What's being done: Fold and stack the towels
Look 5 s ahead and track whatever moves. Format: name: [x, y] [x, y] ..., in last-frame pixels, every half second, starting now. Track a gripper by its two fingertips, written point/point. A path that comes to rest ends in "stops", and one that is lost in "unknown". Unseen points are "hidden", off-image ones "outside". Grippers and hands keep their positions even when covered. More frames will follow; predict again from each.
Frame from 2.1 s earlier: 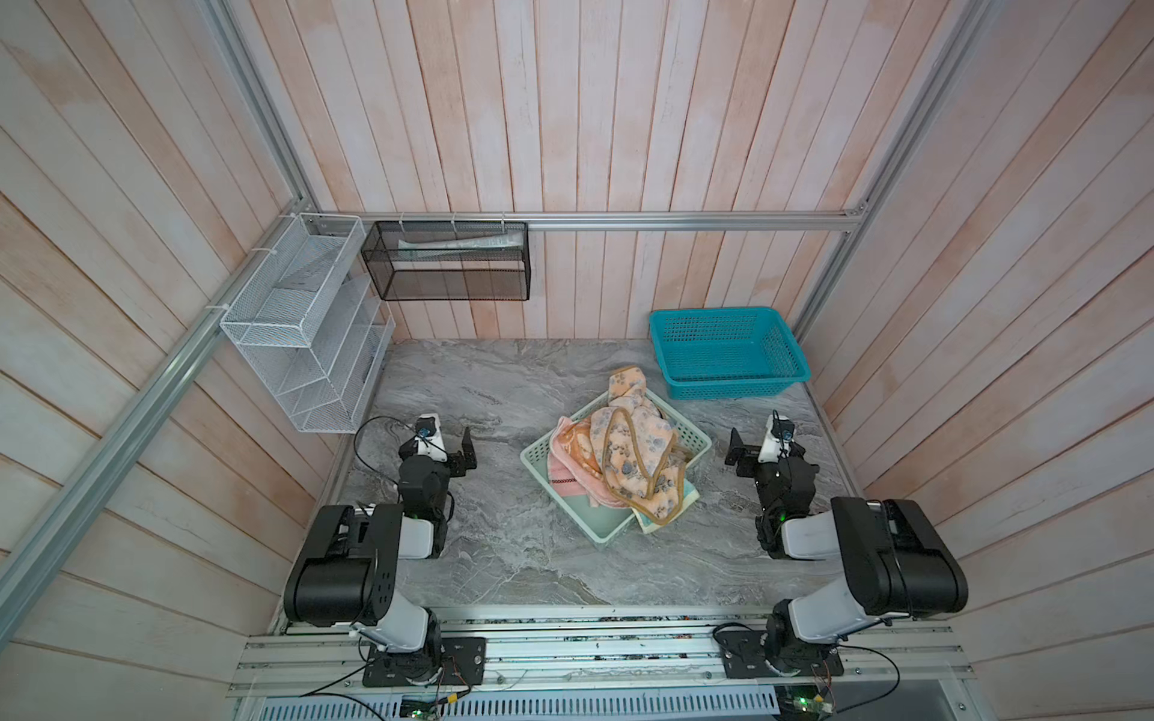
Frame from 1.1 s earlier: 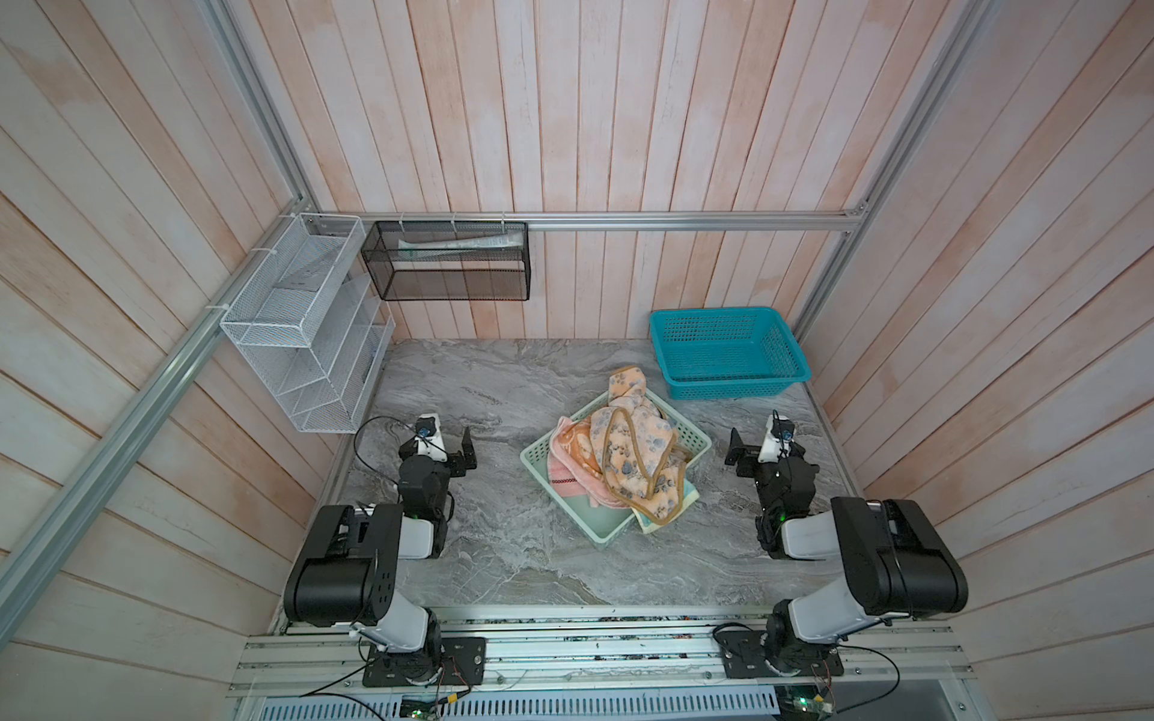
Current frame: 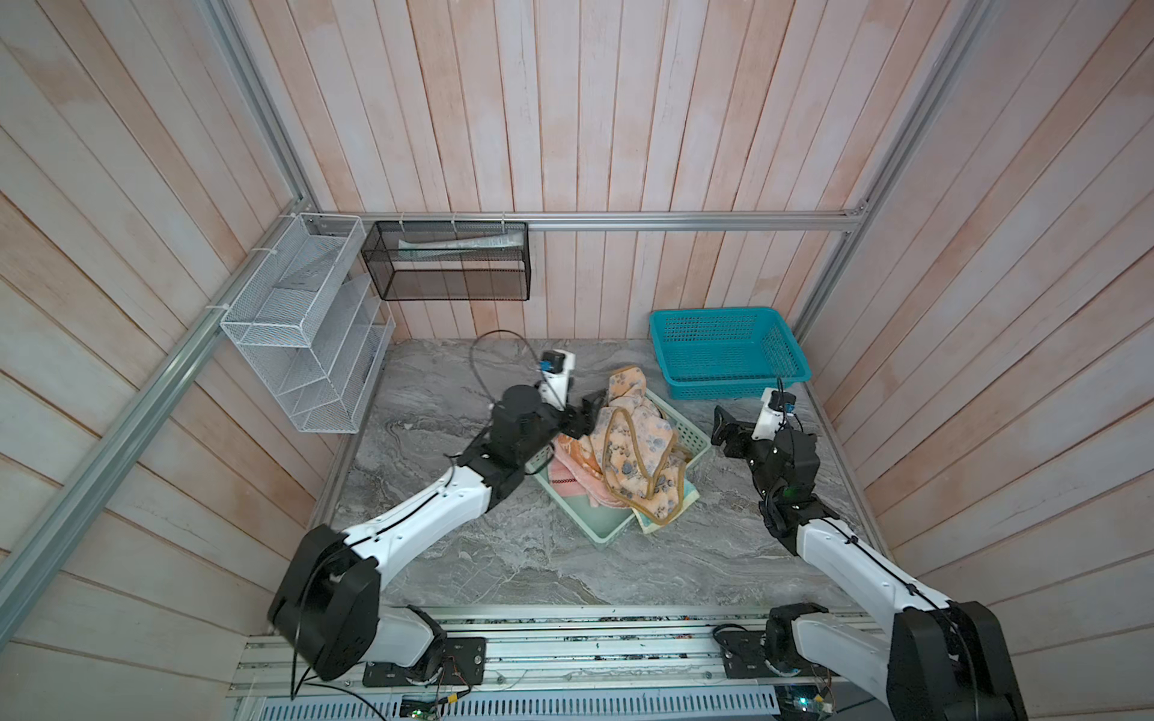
orange paw-print towel: [637, 451] [606, 442] [465, 411] [460, 413] [461, 408] [570, 341] [602, 389] [609, 469] stops
light green basket of towels: [615, 463] [586, 457] [449, 425] stops
left gripper: [588, 395]/[606, 389] [611, 443]/[613, 454] [482, 404]/[486, 417] [462, 357]/[467, 368] [457, 345]/[463, 351] [559, 291]/[563, 296] [569, 356]/[573, 366] [550, 454]/[554, 470] [548, 462]/[554, 487] [545, 463]/[549, 479] [546, 410]/[548, 417]
right gripper: [718, 406]/[712, 440] [705, 421]/[701, 450] [654, 419]/[655, 448] [626, 406]/[629, 436] [617, 407]/[623, 438] [655, 376]/[664, 413] [653, 412]/[663, 443] [638, 467]/[649, 488] [635, 438]/[643, 457] [630, 425]/[638, 439] [652, 389]/[668, 419]

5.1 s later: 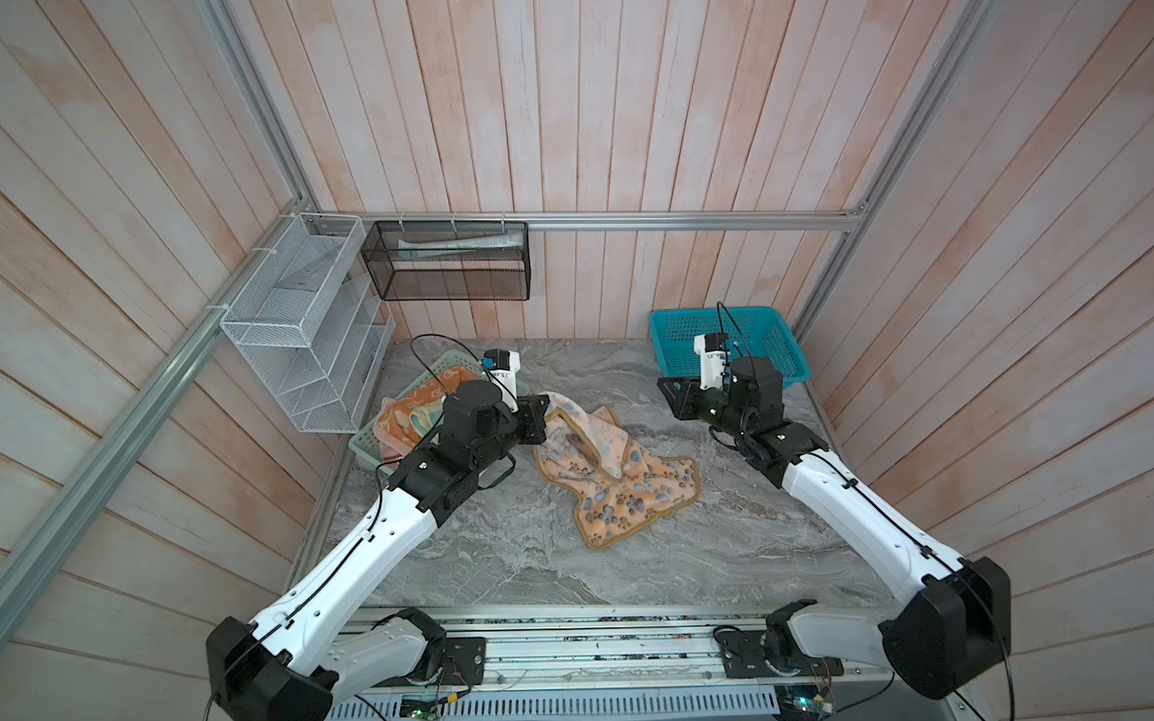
orange paw-print towel: [613, 474] [607, 481] [601, 484] [599, 484] [607, 442] [630, 419] [629, 454] [620, 475] stops
left gripper: [546, 397]/[548, 402] [542, 421]/[543, 426] [535, 427]/[537, 432] [531, 419]/[532, 424] [518, 365]/[520, 370] [521, 308]/[525, 314] [539, 325]/[542, 331] [548, 372]/[550, 377] [550, 416]/[552, 420] [551, 452]/[552, 456] [545, 461]/[546, 465]
right gripper: [658, 380]/[676, 415] [623, 456]/[636, 470] [599, 466]/[608, 475] [593, 440]/[597, 445] [657, 362]/[656, 368] [727, 313]/[723, 318] [703, 333]/[702, 339] [678, 377]/[678, 382] [678, 413]/[678, 417] [676, 446]/[676, 450] [669, 469]/[669, 474]

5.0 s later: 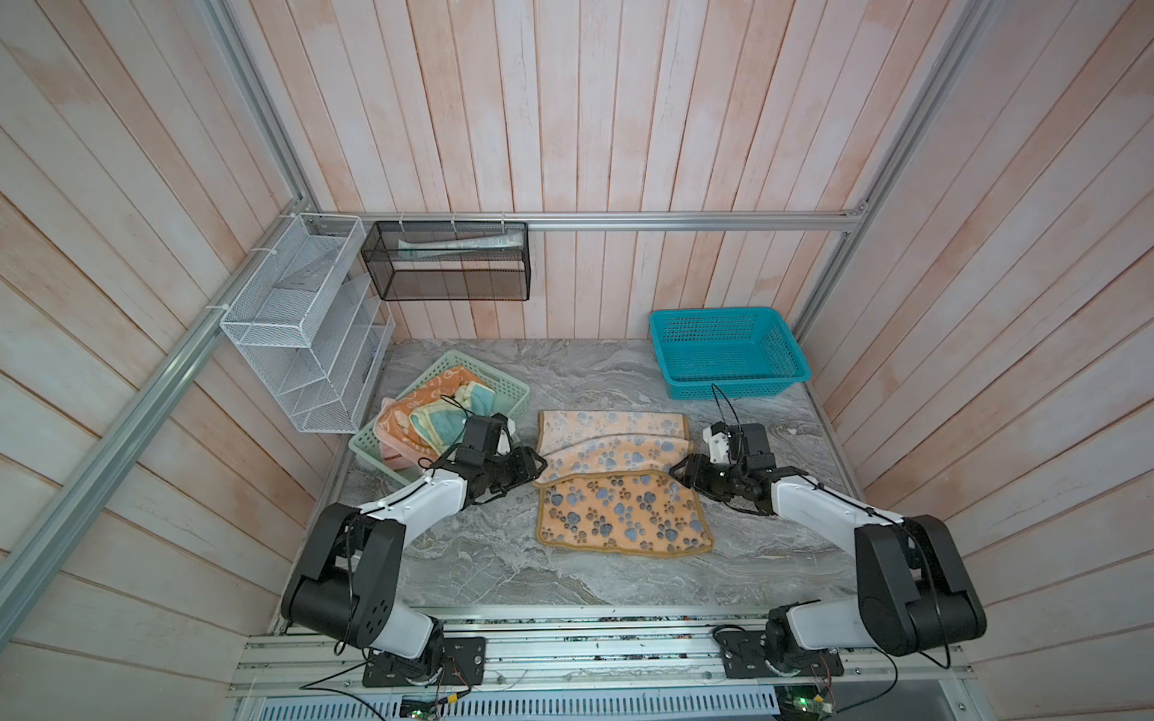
left gripper: [545, 461]/[546, 465] [545, 470]/[546, 474] [543, 479]/[544, 483] [541, 485]/[543, 489] [539, 489]/[541, 494] [534, 507]/[535, 512] [529, 507]/[530, 512] [526, 502]/[527, 508] [528, 495]/[530, 502] [555, 494]/[559, 503] [562, 471]/[563, 482]
right gripper: [669, 469]/[669, 474] [673, 461]/[673, 465] [684, 486]/[684, 490] [693, 502]/[693, 506] [699, 499]/[699, 503] [699, 521]/[700, 524] [694, 513]/[695, 517] [700, 509]/[700, 513] [702, 502]/[702, 507] [678, 496]/[677, 503] [677, 476]/[680, 488]

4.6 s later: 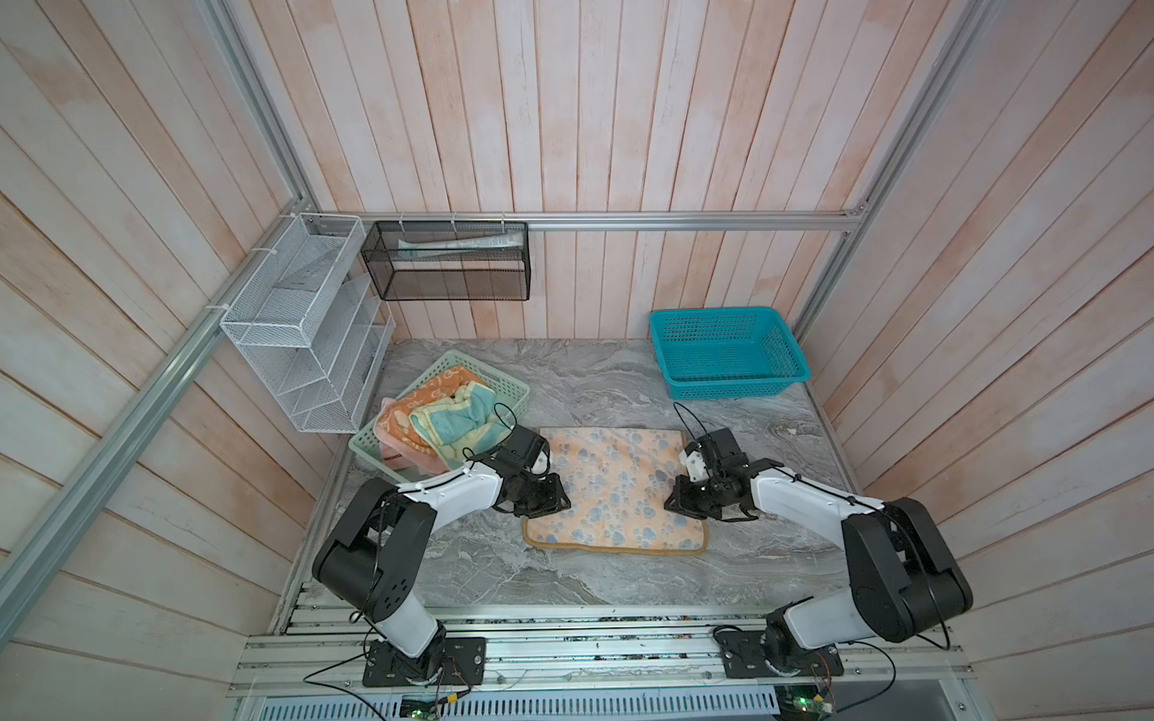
left gripper: [568, 497]/[572, 507] [560, 461]/[560, 472] [554, 437]/[554, 449] [551, 430]/[553, 441] [550, 429]/[550, 435] [554, 417]/[554, 422] [553, 424]/[553, 428] [548, 485]/[548, 489] [550, 490]/[550, 495] stops
right gripper: [665, 501]/[664, 508] [682, 467]/[686, 480] [683, 442]/[690, 458] [672, 433]/[678, 446] [681, 430]/[684, 436] [695, 417]/[695, 420] [705, 428]/[705, 431] [705, 487]/[705, 491] [701, 490]/[701, 494] stops

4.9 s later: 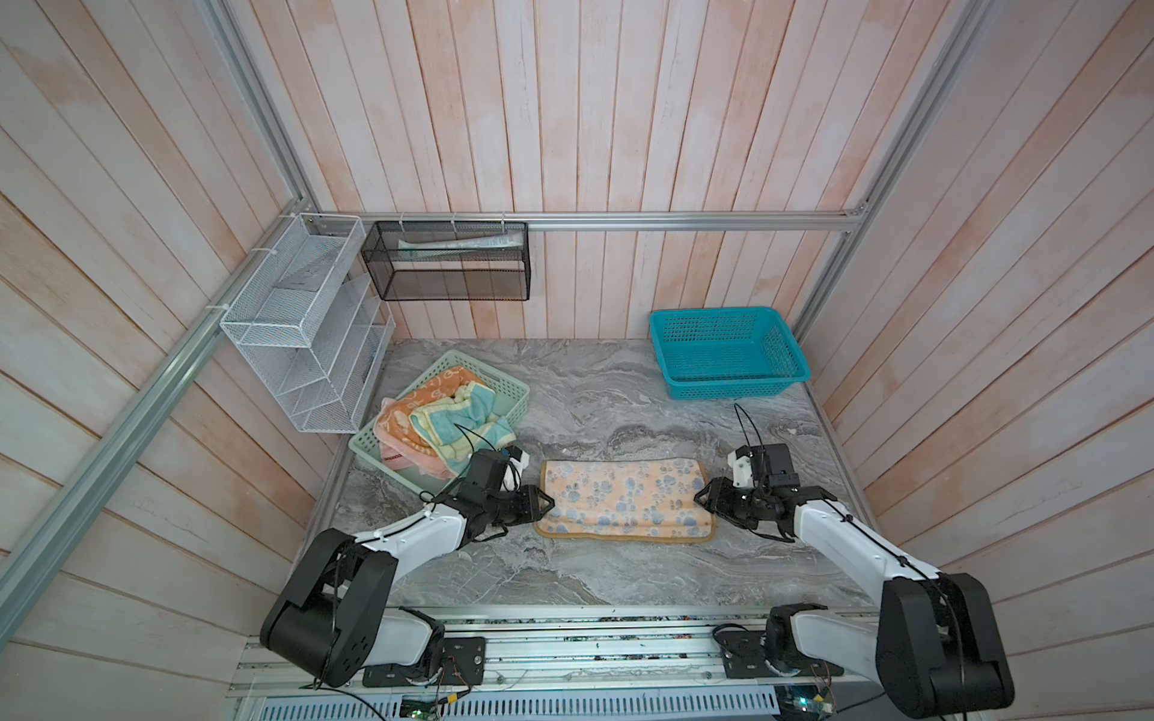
left gripper: [554, 499]/[554, 505] [556, 492]/[556, 498] [557, 485]/[557, 491] [564, 480]/[564, 486] [588, 483]/[587, 490] [611, 485]/[610, 493] [626, 489]/[623, 498] [626, 495]/[621, 505] [581, 497]/[578, 509] [570, 498]/[570, 510] [646, 505]/[647, 512]

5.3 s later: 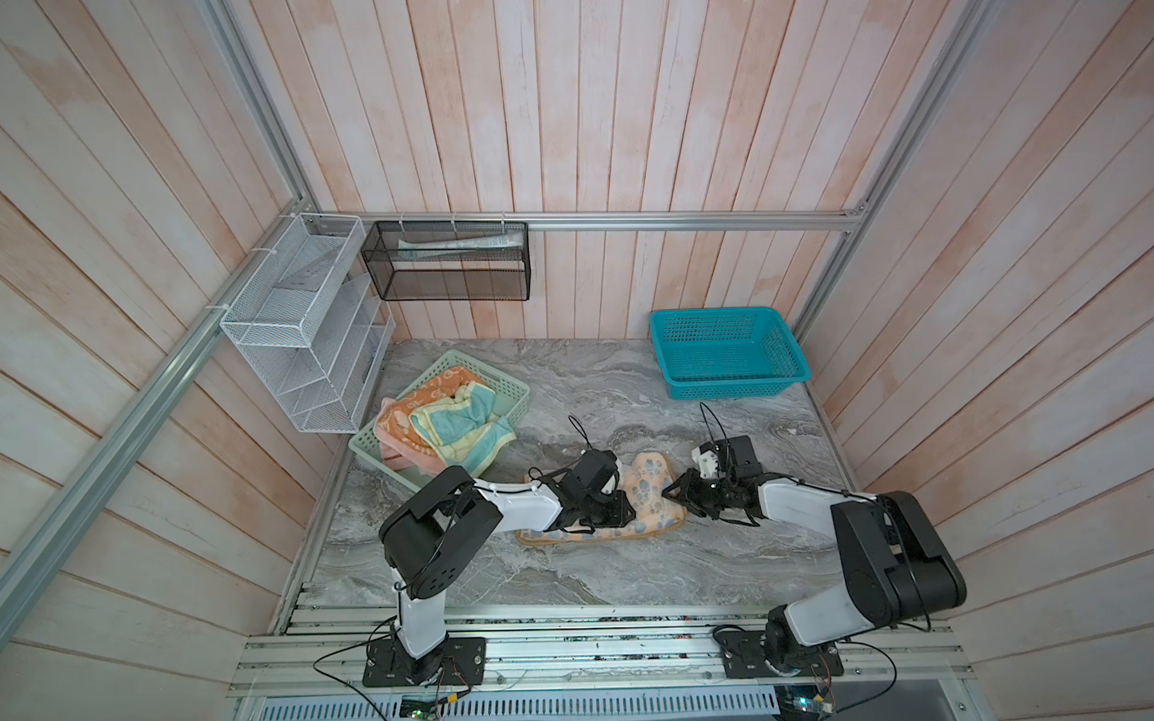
orange paw-print towel: [613, 501] [617, 469] [648, 396] [634, 419] [629, 418] [628, 403] [640, 387] [647, 407] [661, 426] [666, 437] [664, 440]
teal plastic basket: [727, 351] [727, 351] [728, 353] [716, 382] [708, 400] [702, 414] [700, 418] [700, 419] [708, 428] [719, 434] [719, 438]
left gripper: [635, 510]/[635, 517] [611, 479]/[609, 488] [600, 473]/[598, 486] [594, 460]/[592, 473] [583, 449]/[580, 464] [570, 438]/[566, 457] [563, 431]/[557, 451] [564, 433]/[557, 454] [566, 435]/[561, 453] [614, 398]/[612, 411] [653, 371]/[649, 382]
right gripper: [662, 490]/[664, 496] [665, 422]/[667, 427] [689, 347]/[689, 354] [669, 391]/[670, 395] [662, 388]/[664, 392] [663, 360]/[665, 366] [688, 336]/[688, 341] [698, 396]/[700, 402] [725, 445]/[727, 450] [725, 450]/[727, 456] [716, 467]/[718, 474]

